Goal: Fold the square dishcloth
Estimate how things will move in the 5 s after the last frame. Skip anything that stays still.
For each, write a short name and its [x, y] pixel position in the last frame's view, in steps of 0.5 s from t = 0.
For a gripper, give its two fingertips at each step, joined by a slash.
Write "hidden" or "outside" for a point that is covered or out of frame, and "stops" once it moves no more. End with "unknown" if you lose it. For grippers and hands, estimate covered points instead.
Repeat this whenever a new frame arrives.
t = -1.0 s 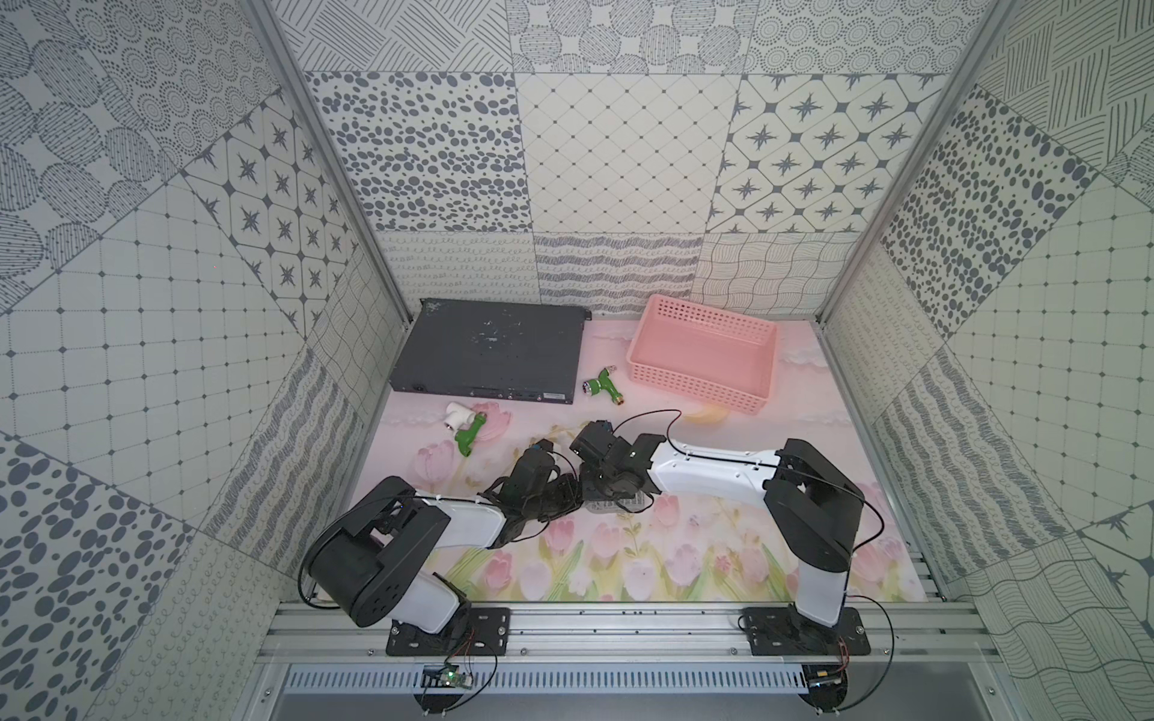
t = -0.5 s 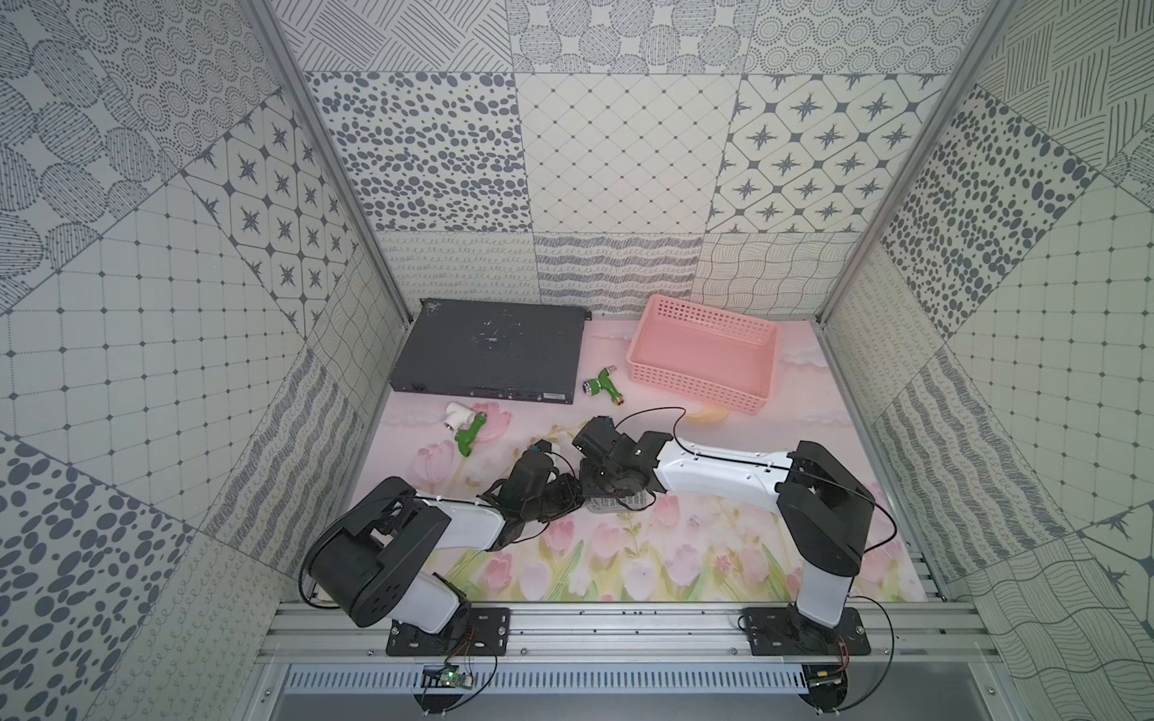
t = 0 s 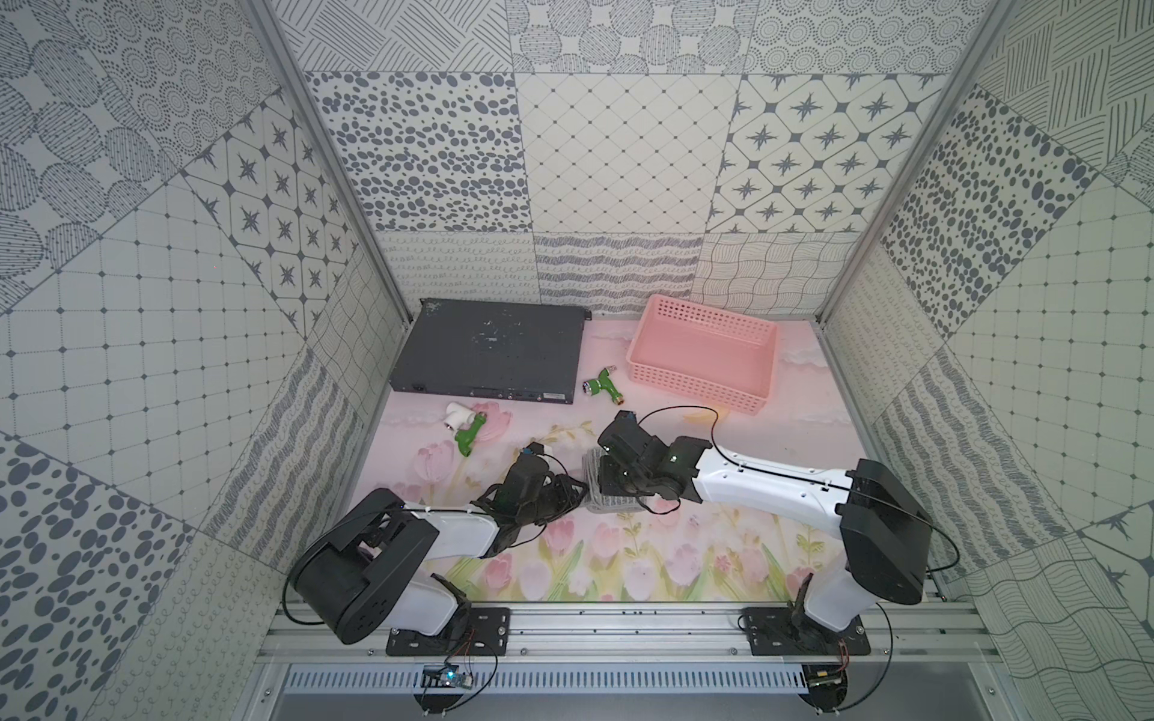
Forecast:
robot's left gripper: [578, 490]/[587, 486] [574, 476]/[585, 473] [605, 479]/[618, 480] [604, 488]/[617, 490] [587, 491]/[598, 492] [588, 478]/[601, 478] [594, 462]/[605, 461] [591, 465]/[600, 463] [590, 458]/[602, 456] stops
robot's right gripper: [601, 478]/[612, 479] [634, 481]/[642, 482] [641, 489]/[647, 490] [625, 493]/[630, 494] [622, 495]/[626, 496] [622, 477]/[627, 479] [619, 460]/[625, 462] [629, 457]/[634, 459] [630, 457]/[636, 460] [620, 465]/[627, 467] [626, 502]/[633, 504]

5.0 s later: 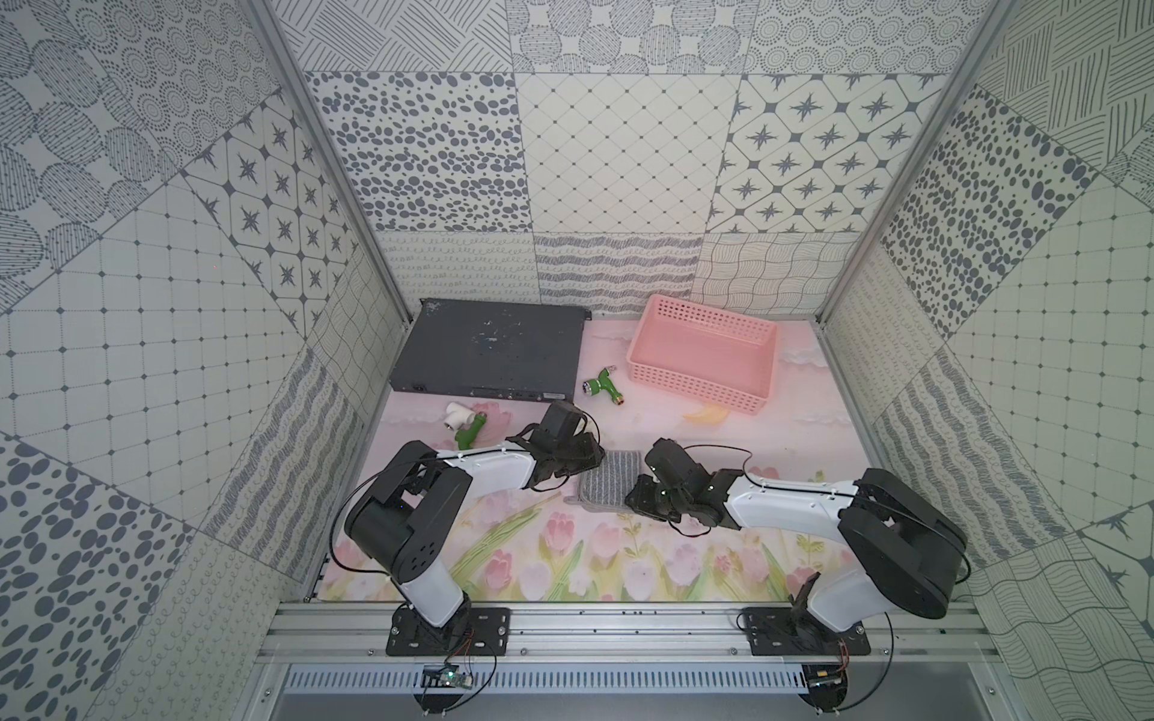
robot's left gripper: [593, 454]/[603, 451] [588, 450]/[607, 446] [584, 458]/[599, 454] [583, 488]/[594, 485] [584, 488]/[600, 483] [564, 461]/[598, 455] [501, 441]/[540, 430] [467, 441]/[507, 430] [476, 441]/[516, 439] [485, 433]/[523, 436] [491, 416]/[528, 422]
robot's right gripper: [626, 502]/[633, 504] [626, 495]/[637, 499] [634, 459]/[640, 461] [633, 457]/[637, 459] [634, 453]/[644, 456] [667, 414]/[705, 424] [740, 422]/[787, 433] [763, 433]/[808, 444] [750, 415]/[792, 421] [743, 404]/[784, 408] [743, 405]/[784, 409]

